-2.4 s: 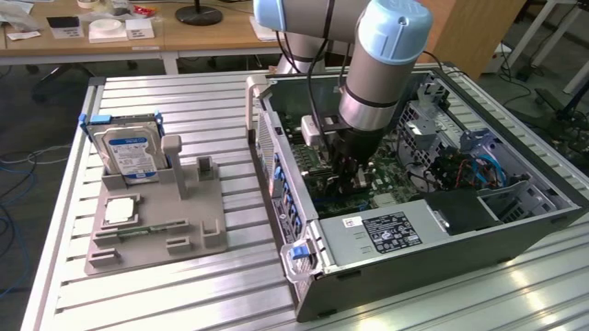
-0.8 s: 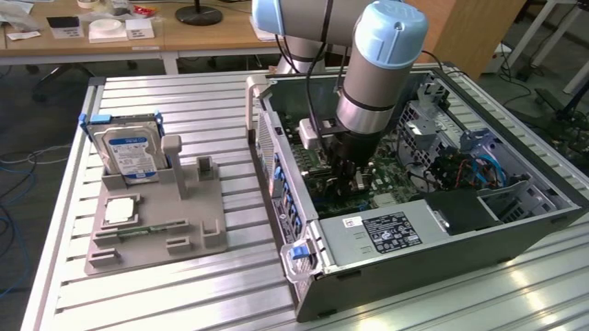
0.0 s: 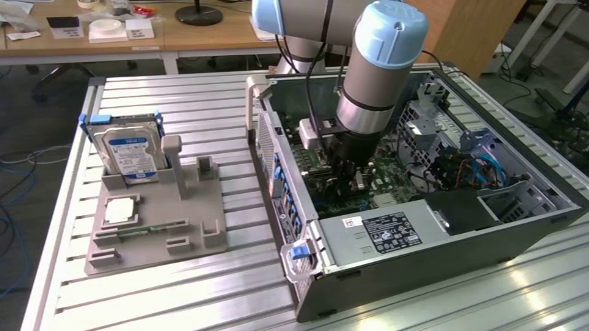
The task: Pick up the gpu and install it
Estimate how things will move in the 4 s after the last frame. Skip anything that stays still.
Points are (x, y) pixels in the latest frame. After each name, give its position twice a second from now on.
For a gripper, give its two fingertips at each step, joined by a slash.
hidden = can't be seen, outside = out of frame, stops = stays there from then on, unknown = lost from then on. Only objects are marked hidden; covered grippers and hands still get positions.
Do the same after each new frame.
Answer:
gripper: (333, 190)/(336, 199) (332, 187)/(338, 201) (334, 182)/(340, 195) (336, 174)/(342, 187) (338, 168)/(345, 182) (339, 167)/(345, 181) (341, 172)/(342, 176) stops

